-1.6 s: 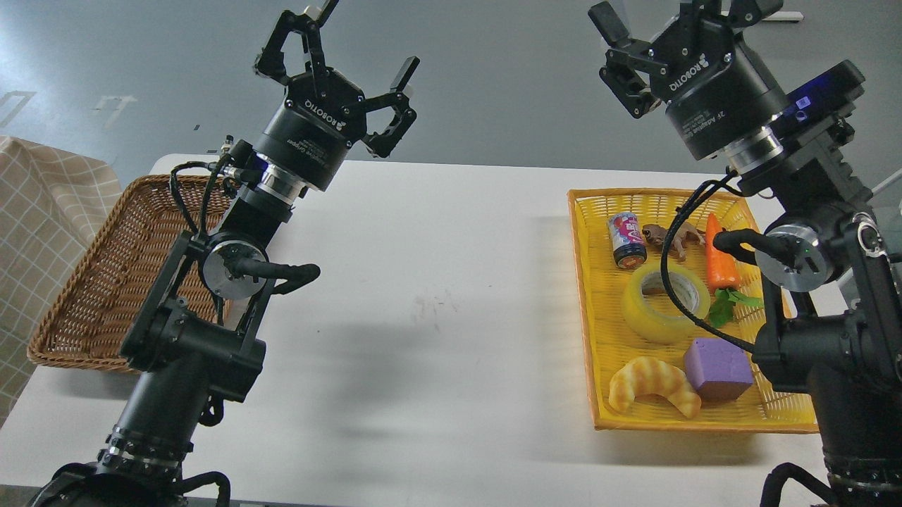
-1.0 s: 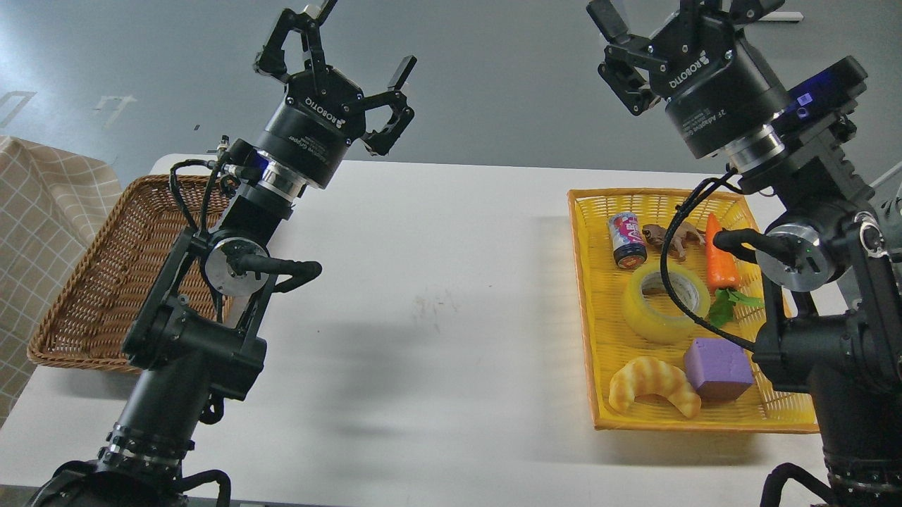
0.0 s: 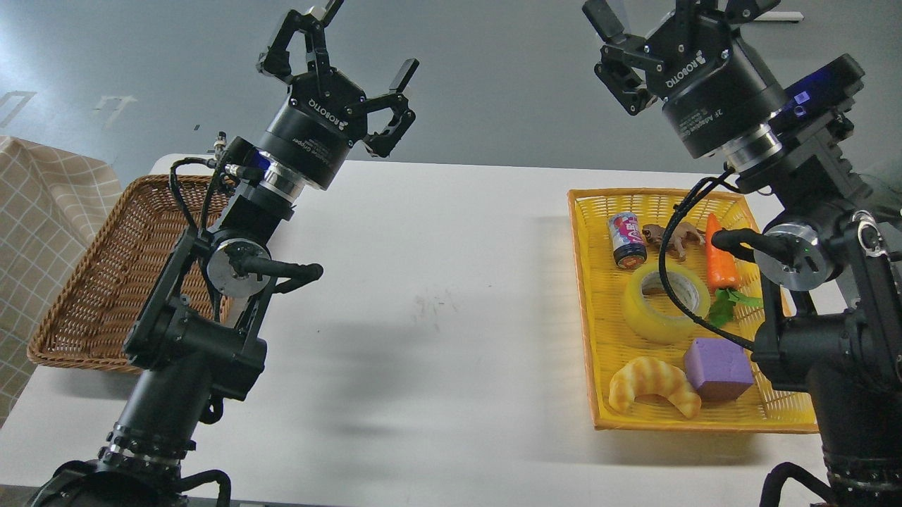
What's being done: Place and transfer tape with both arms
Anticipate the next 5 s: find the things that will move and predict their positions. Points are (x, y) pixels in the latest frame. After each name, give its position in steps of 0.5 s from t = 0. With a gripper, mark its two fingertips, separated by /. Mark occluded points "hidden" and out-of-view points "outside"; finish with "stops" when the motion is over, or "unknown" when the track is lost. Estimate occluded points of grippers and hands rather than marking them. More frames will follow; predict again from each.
robot's left gripper: outside/(407, 57) outside/(404, 53) outside/(404, 52) outside/(405, 43) outside/(411, 40) outside/(405, 31) stops
robot's right gripper: outside outside outside outside outside outside outside outside outside outside/(634, 1) outside/(645, 3)

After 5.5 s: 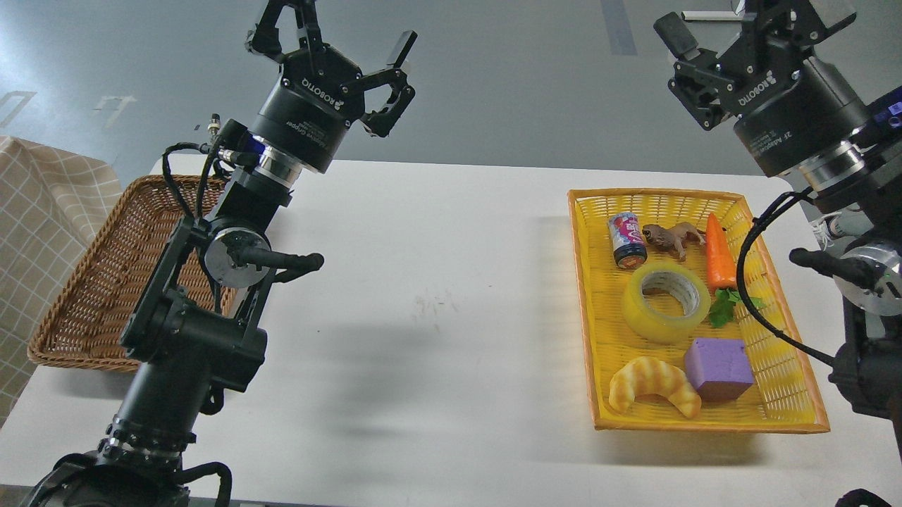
yellow tape roll: (667, 301) (667, 301) (667, 301) (667, 301) (667, 301) (667, 301) (667, 301) (667, 301) (664, 301) (655, 299) (637, 259)
robot's right gripper: outside/(665, 16) (708, 17)/(710, 72) (711, 133)/(752, 155) (730, 237)/(784, 249) (713, 286)/(768, 293) (696, 283)/(751, 284) (685, 290)/(735, 292) (674, 289)/(718, 289) (676, 295)/(703, 294) (675, 291)/(678, 291) (694, 260)/(694, 260)

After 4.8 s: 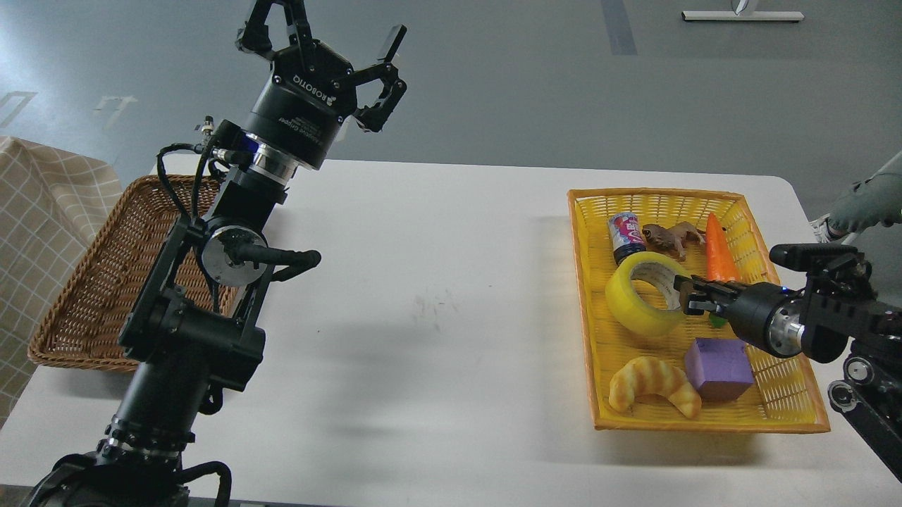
yellow tape roll: (648, 294) (610, 182) (484, 195) (444, 273) (448, 292) (456, 288) stops
robot's right gripper: (682, 280)/(682, 280) (675, 158)/(675, 158) (497, 174)/(497, 174) (456, 261)/(456, 261) (468, 273)/(474, 270) (463, 259)/(496, 250) (441, 174)/(493, 172) (488, 45)/(517, 83) outside outside outside

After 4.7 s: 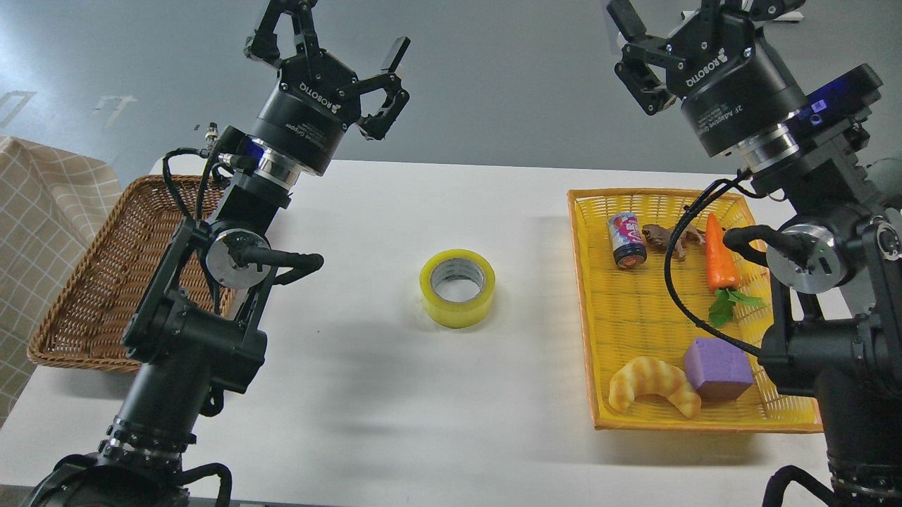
robot's left gripper: outside/(398, 35) outside/(399, 38) outside/(400, 40) outside/(404, 39) outside/(404, 40) (441, 34)/(440, 85) (503, 169)/(459, 168) (481, 259)/(445, 227) (468, 274)/(433, 243) (465, 280)/(443, 261) (451, 283)/(440, 272)
robot's right gripper: outside outside outside/(600, 0) outside/(600, 10) outside/(599, 13) outside/(602, 20) outside/(607, 8) outside outside outside outside

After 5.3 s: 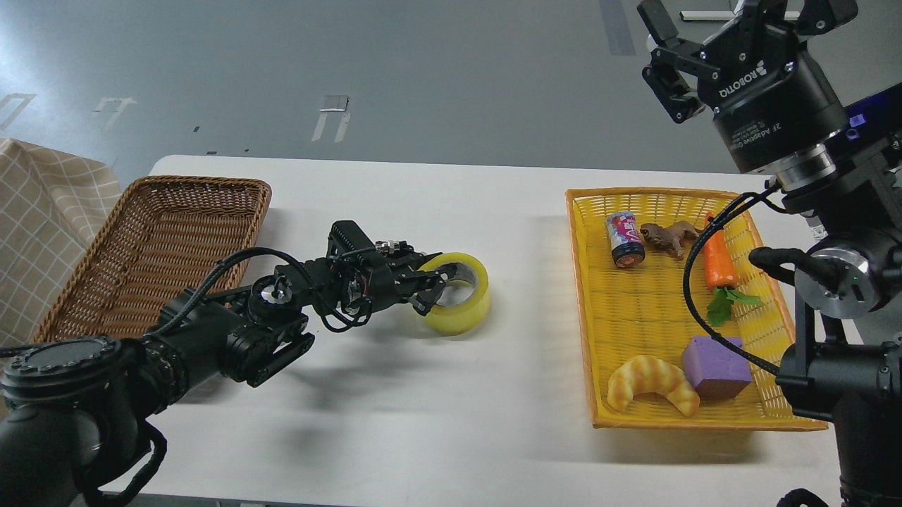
yellow tape roll: (452, 293) (470, 285) (451, 203) (314, 137) (189, 171) (127, 227) (149, 246) (162, 250) stops
robot's left gripper: (449, 275)/(441, 266) (459, 262)/(458, 261) (442, 178)/(441, 177) (297, 108)/(295, 107) (155, 147)/(152, 145) (97, 213)/(93, 211) (127, 226)/(124, 224) (152, 235)/(130, 225) (183, 232)/(137, 215) (188, 183)/(138, 178) (255, 78)/(225, 107)
robot's right gripper: outside outside outside outside/(650, 3) outside/(649, 3) outside/(647, 5) outside/(645, 10) outside/(644, 16) outside/(642, 28) stops

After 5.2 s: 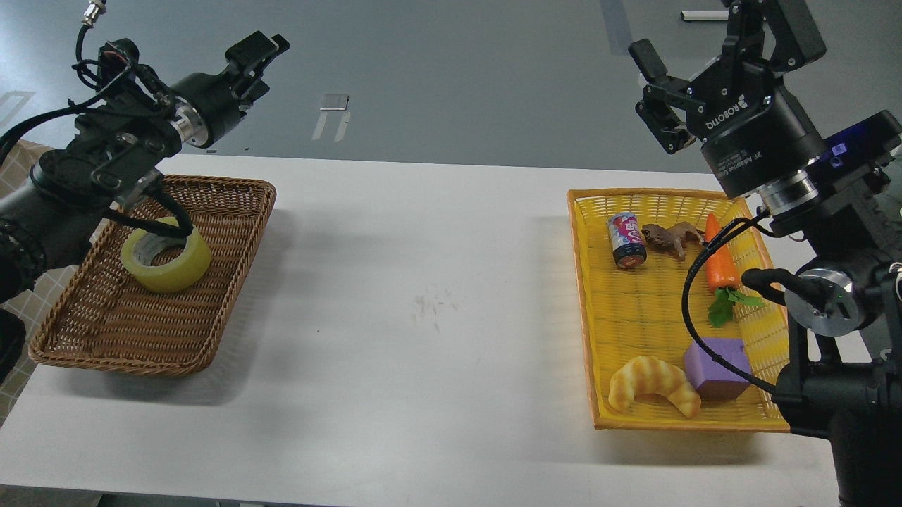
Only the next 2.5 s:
robot's left gripper: (283, 36)/(266, 79) outside outside outside/(403, 1) outside/(400, 12) outside/(396, 11)
robot's right gripper: outside/(640, 38) outside/(636, 39) outside/(629, 26) outside outside/(607, 5) outside/(603, 11)

